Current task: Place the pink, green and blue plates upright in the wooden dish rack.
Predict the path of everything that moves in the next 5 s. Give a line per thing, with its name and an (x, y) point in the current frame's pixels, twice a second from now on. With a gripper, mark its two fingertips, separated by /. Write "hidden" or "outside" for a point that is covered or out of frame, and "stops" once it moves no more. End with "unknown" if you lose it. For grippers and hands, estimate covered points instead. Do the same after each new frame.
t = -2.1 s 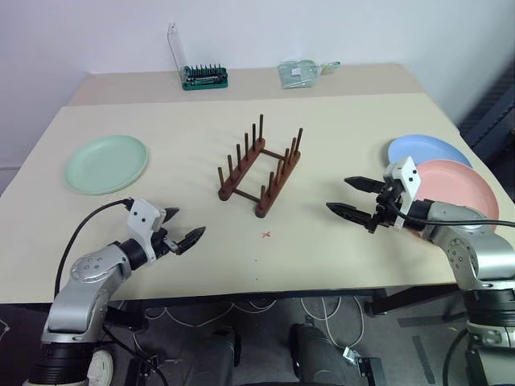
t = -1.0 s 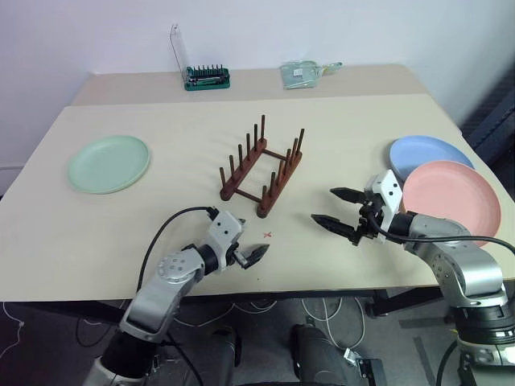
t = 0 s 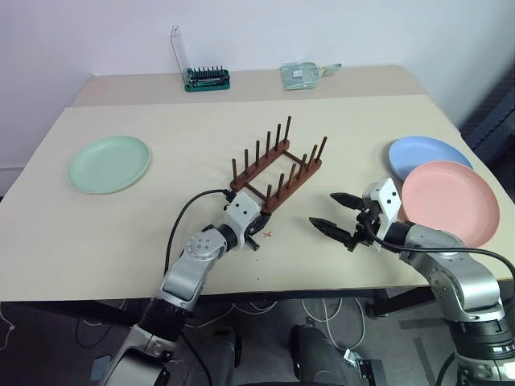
wooden dish rack: (277, 169) (284, 176) (294, 184) (295, 185) (292, 177) (289, 169) stops
pink plate: (450, 203) (450, 203) (450, 203) (450, 203) (450, 203) (450, 203) (450, 203) (450, 203) (450, 203) (454, 206) (438, 153)
left gripper: (264, 208)/(270, 213) (253, 207)/(260, 216) (244, 217)/(252, 231) (252, 235)/(258, 245) (265, 221)/(268, 225) (256, 198)/(259, 201) (253, 200)/(256, 203) (264, 216)/(267, 218) (289, 232)/(291, 235) stops
right gripper: (309, 218)/(330, 195) (313, 228)/(334, 204) (320, 229)/(336, 210) (330, 224)/(338, 215) (332, 205)/(335, 202) (328, 194)/(331, 192) (356, 202)/(362, 197) (394, 217)/(409, 206) (400, 231)/(427, 215) (415, 232)/(430, 222) (406, 183)/(413, 178)

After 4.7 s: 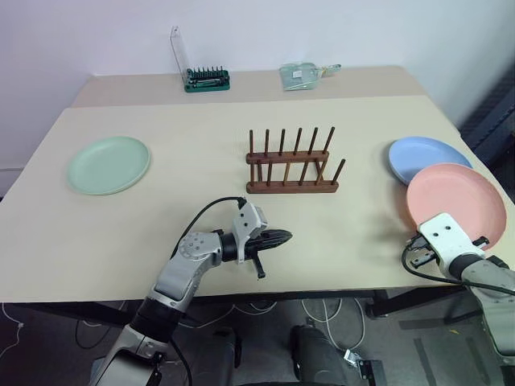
pink plate: (456, 207) (426, 116) (379, 86) (343, 97) (338, 118) (335, 136) stops
green plate: (107, 165) (107, 165) (107, 165) (107, 165) (107, 165) (107, 165) (107, 165) (110, 162) (109, 161) (163, 113) (221, 67)
left gripper: (290, 232)/(292, 236) (289, 231)/(291, 234) (284, 228)/(286, 231) (278, 226)/(280, 229) (276, 225)/(278, 228) (249, 222)/(258, 231) (158, 211)/(183, 226) (80, 167)/(84, 175) (97, 175)/(101, 180) (133, 124)/(136, 128) (174, 75)/(179, 78)
right gripper: (422, 230)/(427, 224) (395, 152)/(404, 147) (365, 110)/(376, 107) (346, 101)/(356, 99) (347, 104)/(357, 103) (349, 122)/(362, 113) (322, 175)/(334, 148) (287, 189)/(299, 162) (289, 190)/(302, 163) (268, 171)/(281, 134) (247, 151)/(257, 106)

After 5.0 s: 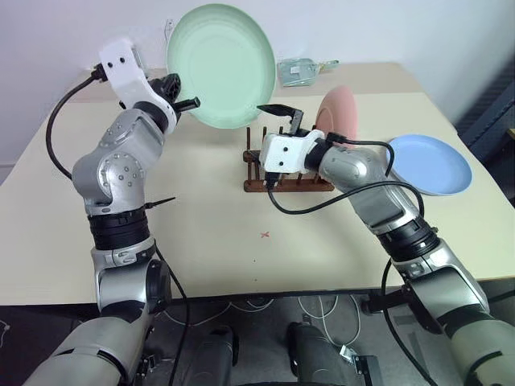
green plate: (221, 67) (243, 68) (257, 63) (279, 68) (291, 95) (289, 113) (291, 135) stops
blue plate: (430, 165) (430, 165) (425, 163) (422, 162) (422, 162) (422, 162) (422, 162) (422, 162) (428, 163) (428, 163) (442, 85)
left gripper: (174, 75)/(179, 78) (192, 75)/(197, 78) (141, 74)/(162, 64) (157, 132)/(185, 136) (212, 178)/(234, 200) (226, 187)/(246, 211) (229, 188)/(249, 211) (232, 190)/(252, 213) (237, 190)/(257, 214) stops
right gripper: (247, 151)/(257, 106) (250, 136)/(252, 118) (250, 119)/(250, 112) (270, 97)/(276, 94) (284, 100)/(291, 100) (282, 109)/(289, 109) (272, 102)/(296, 107) (286, 105)/(322, 80) (381, 165)/(417, 138) (405, 167)/(410, 162) (409, 112)/(414, 107)

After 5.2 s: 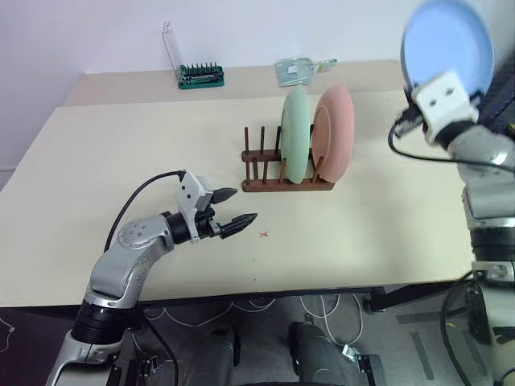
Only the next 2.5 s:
blue plate: (447, 53) (264, 12) (251, 81) (254, 114) (251, 137) (251, 137)
left gripper: (238, 190)/(257, 214) (226, 182)/(247, 203) (207, 181)/(229, 201) (207, 181)/(229, 202) (210, 180)/(231, 201) (212, 179)/(233, 201)
right gripper: (410, 90)/(416, 85) (250, 19)/(272, 15) (243, 67)/(252, 67) (245, 90)/(254, 89) (244, 85)/(260, 82) (251, 57)/(278, 49)

